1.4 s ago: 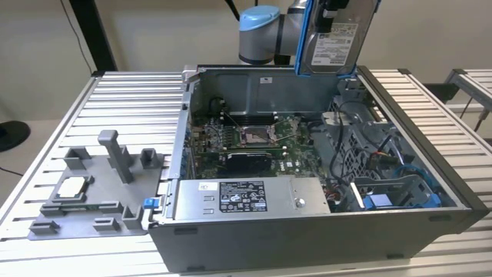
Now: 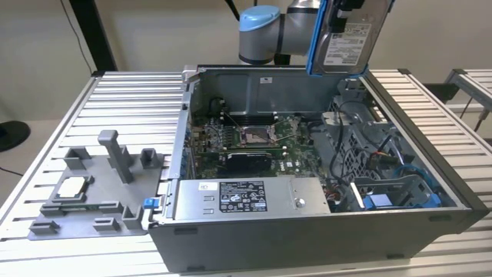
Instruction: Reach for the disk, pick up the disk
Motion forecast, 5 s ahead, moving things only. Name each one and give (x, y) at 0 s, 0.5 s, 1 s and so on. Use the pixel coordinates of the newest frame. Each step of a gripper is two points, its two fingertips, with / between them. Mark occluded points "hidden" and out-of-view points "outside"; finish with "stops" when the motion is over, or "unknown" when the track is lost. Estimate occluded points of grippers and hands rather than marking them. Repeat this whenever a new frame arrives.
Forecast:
hard disk in blue caddy: (349, 27) (355, 27) (362, 27) (364, 27) (364, 27) (365, 28) (366, 29) (369, 31) (371, 32) (374, 34) (376, 35)
gripper: (342, 28)/(342, 28) (347, 28)/(347, 28) (354, 28)/(354, 28) (357, 28)/(357, 28) (357, 28)/(357, 28) (357, 29)/(357, 29) (359, 30)/(359, 30) (361, 32)/(361, 32) (363, 34)/(363, 34) (365, 36)/(365, 36) (367, 38)/(367, 38)

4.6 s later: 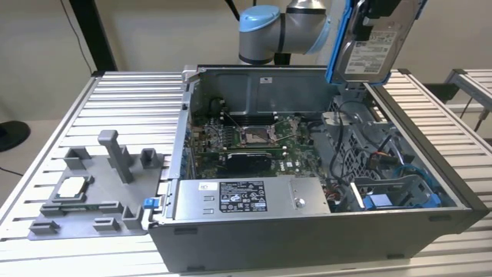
hard disk in blue caddy: (374, 34) (376, 35) (379, 38) (383, 41) (387, 44) (390, 46) (393, 49) (397, 52) (401, 56) (407, 62) (413, 69)
gripper: (366, 36)/(366, 36) (368, 38)/(368, 38) (370, 41)/(370, 41) (373, 43)/(373, 43) (376, 46)/(376, 46) (379, 50)/(379, 50) (382, 52)/(382, 52) (384, 55)/(384, 55) (388, 59)/(388, 59) (394, 65)/(394, 65) (400, 71)/(400, 71)

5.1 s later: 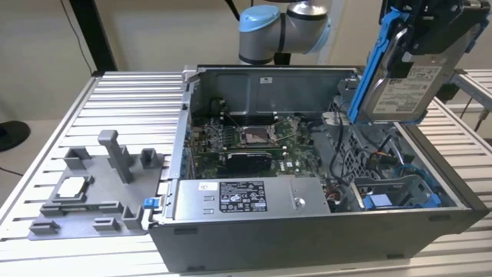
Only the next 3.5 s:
hard disk in blue caddy: (414, 70) (421, 77) (430, 88) (438, 97) (446, 105) (447, 106) stops
gripper: (401, 72)/(401, 72) (407, 79)/(407, 79) (417, 90)/(417, 90) (426, 98)/(426, 98) (435, 106)/(435, 106) (438, 109)/(438, 109) stops

